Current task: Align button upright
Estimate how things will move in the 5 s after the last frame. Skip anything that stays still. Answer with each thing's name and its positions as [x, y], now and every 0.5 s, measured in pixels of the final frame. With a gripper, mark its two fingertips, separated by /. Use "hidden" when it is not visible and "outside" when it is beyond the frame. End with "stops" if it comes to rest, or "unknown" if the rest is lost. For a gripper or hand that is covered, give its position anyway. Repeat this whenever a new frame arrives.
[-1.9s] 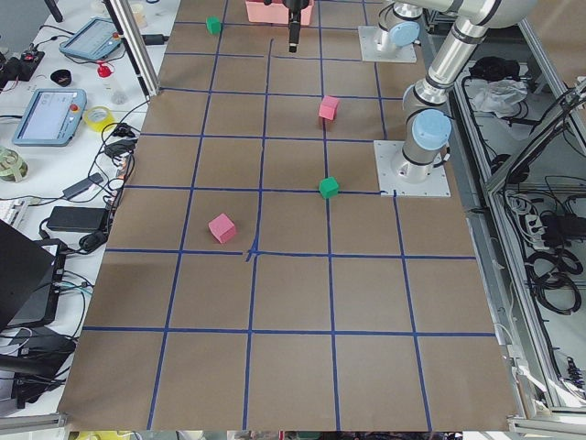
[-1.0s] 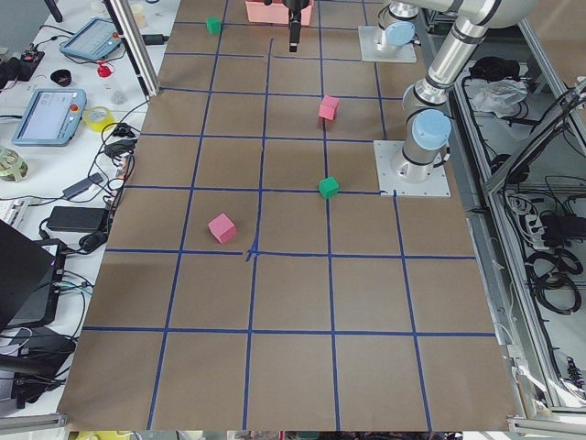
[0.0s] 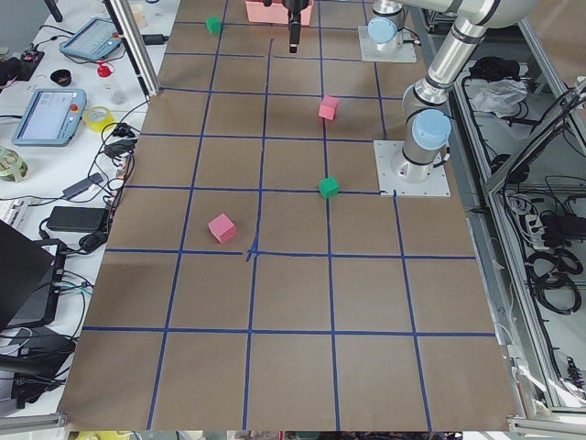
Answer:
robot's right gripper: outside outside outside outside outside outside outside outside outside [271, 4]/outside [271, 4]/outside

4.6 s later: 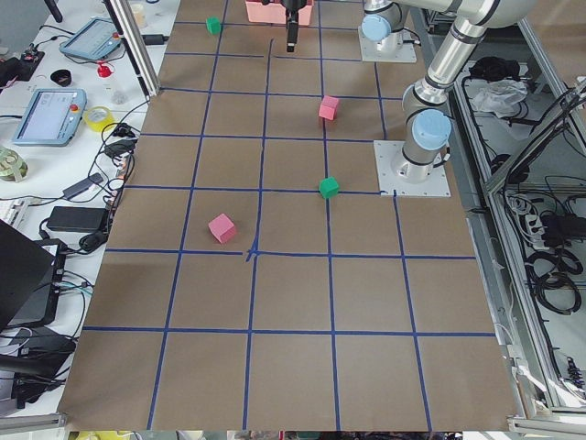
robot's right gripper: [272, 4]/outside [271, 5]/outside [271, 6]/outside [272, 8]/outside [273, 8]/outside [272, 7]/outside [272, 7]/outside [273, 8]/outside [273, 7]/[274, 2] outside outside

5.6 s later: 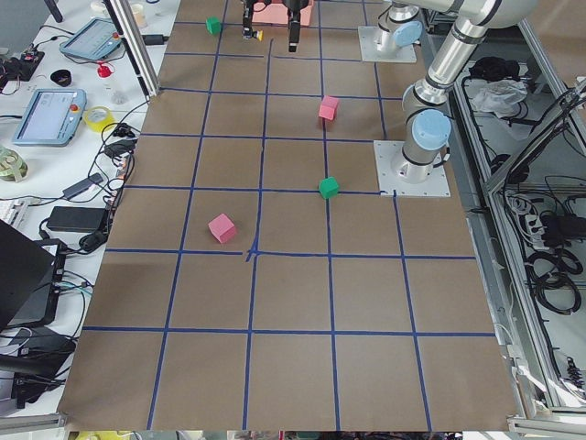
yellow-capped push button: [253, 35] [256, 66] [258, 82] [260, 89] [261, 92] stops
robot's left gripper: [293, 53]/[291, 35] [292, 54]/[291, 35] [292, 54]/[291, 35] [292, 54]/[291, 35] [292, 54]/[291, 35] [292, 54]/[291, 35] [292, 55]/[291, 36] [291, 58]/[288, 39] [282, 68]/[279, 49] [279, 80]/[276, 62] [277, 89]/[276, 73]
robot's right gripper: [248, 27]/[249, 21] [253, 67]/[254, 61] [254, 87]/[254, 81] [255, 92]/[254, 87] [260, 94]/[259, 88] [259, 90]/[257, 78] [260, 47]/[257, 35] [266, 1]/outside outside stops

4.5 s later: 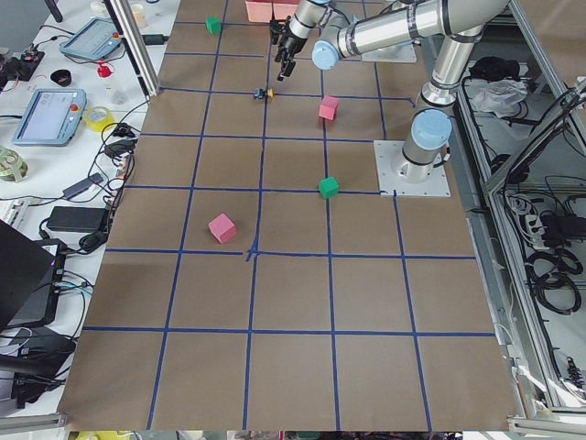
yellow-capped push button: [263, 93] [263, 93] [263, 93] [263, 93] [262, 93] [261, 90] [259, 87] [260, 82] hidden hidden hidden
robot's left gripper: [279, 80]/[276, 63] [277, 89]/[276, 73] [268, 95]/[267, 82] [264, 101]/[264, 87] [266, 103]/[266, 91] [265, 99]/[265, 93] [263, 94]/[263, 89] [264, 86]/[263, 80] [273, 75]/[268, 69] [268, 63]/[261, 59] [264, 72]/[256, 70]

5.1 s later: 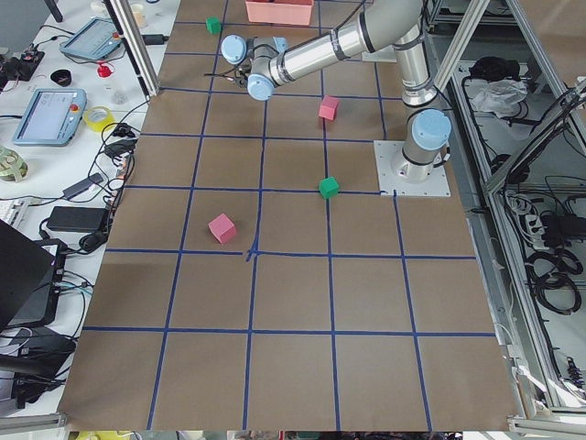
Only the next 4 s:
robot's left gripper: [264, 74]/[257, 72] [266, 82]/[258, 80] [269, 82]/[255, 79] [261, 62]/[240, 54] [257, 32]/[238, 15] [277, 30]/[265, 8] [279, 44]/[277, 24] [274, 62]/[275, 43] [276, 69]/[277, 50]

